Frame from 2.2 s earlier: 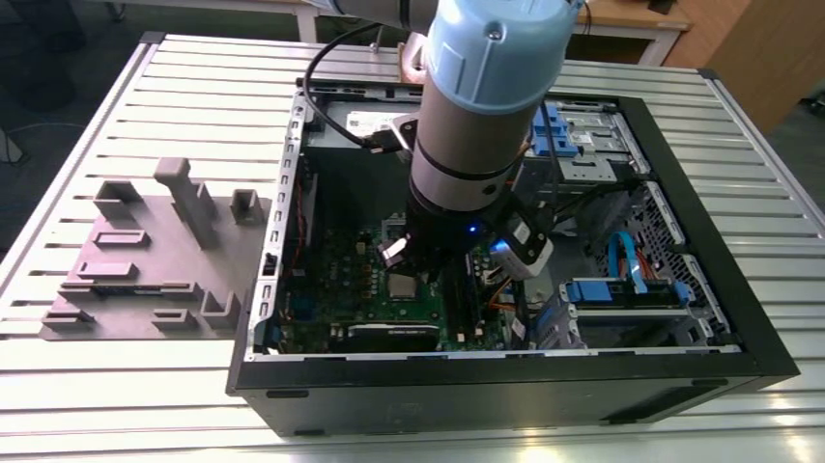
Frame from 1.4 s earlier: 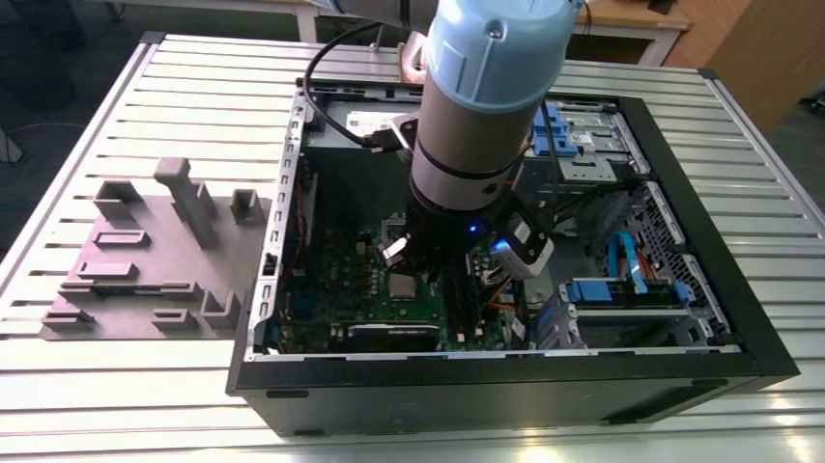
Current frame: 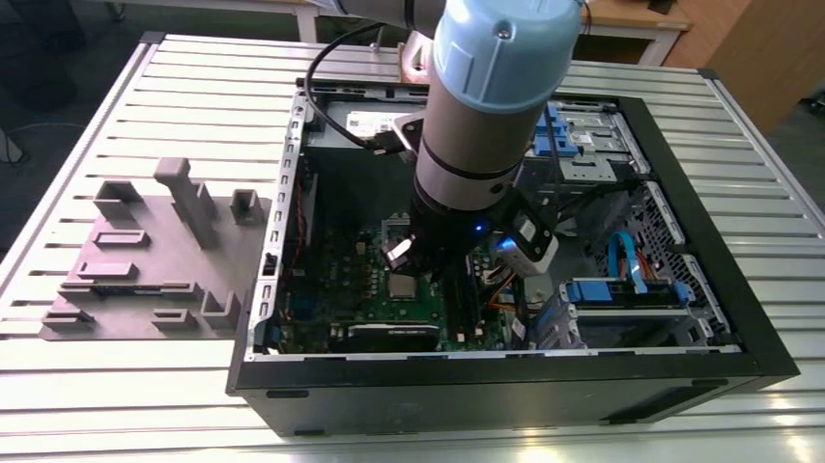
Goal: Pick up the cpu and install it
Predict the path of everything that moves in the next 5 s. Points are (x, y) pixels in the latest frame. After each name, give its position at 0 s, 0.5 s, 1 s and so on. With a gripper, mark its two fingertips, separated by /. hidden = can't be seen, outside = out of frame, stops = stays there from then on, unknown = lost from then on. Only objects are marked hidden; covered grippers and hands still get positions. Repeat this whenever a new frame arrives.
gripper: (437, 280)/(437, 280) (437, 279)/(437, 279) (437, 276)/(437, 276) (438, 274)/(438, 275) (442, 272)/(442, 272) (444, 268)/(444, 268) (443, 264)/(443, 264) (443, 266)/(442, 266) (442, 263)/(442, 263) stops

